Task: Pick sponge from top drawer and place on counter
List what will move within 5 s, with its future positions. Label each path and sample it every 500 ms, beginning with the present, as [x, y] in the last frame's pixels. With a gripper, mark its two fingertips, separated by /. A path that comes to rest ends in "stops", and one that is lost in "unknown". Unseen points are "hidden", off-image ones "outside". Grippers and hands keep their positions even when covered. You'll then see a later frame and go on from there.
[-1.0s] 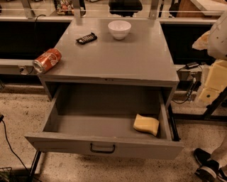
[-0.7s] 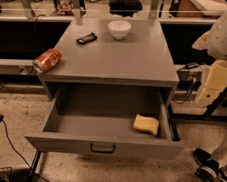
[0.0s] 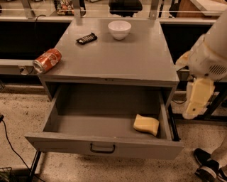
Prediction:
yellow and green sponge: [146, 125] [146, 125] [146, 125] [146, 125] [146, 125] [146, 125] [146, 125] [147, 124] [147, 123] [150, 122] [151, 125]
robot gripper with yellow fingers: [187, 117]/[176, 64] [180, 122]/[172, 75] [172, 128]/[168, 85] [164, 131]/[162, 94] [156, 131]/[155, 99] [148, 131]/[148, 105] [144, 132]/[144, 109] [143, 135]/[143, 113] [144, 137]/[144, 114] [147, 136]/[149, 115] [149, 131]/[152, 118]

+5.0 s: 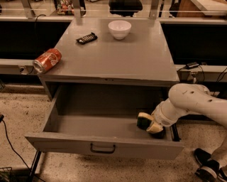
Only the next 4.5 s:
yellow and green sponge: [151, 125] [152, 116] [153, 103] [153, 87] [155, 73] [156, 60] [153, 53] [149, 47] [148, 42] [145, 57]
robot gripper with yellow fingers: [149, 131]/[152, 118] [152, 124]/[156, 109] [154, 112]/[158, 96] [155, 98]/[159, 80] [157, 82]/[159, 65] [158, 69]/[159, 54] [154, 61]/[156, 46] [150, 56]/[152, 41] [149, 52]/[151, 36] [150, 61]/[151, 30]

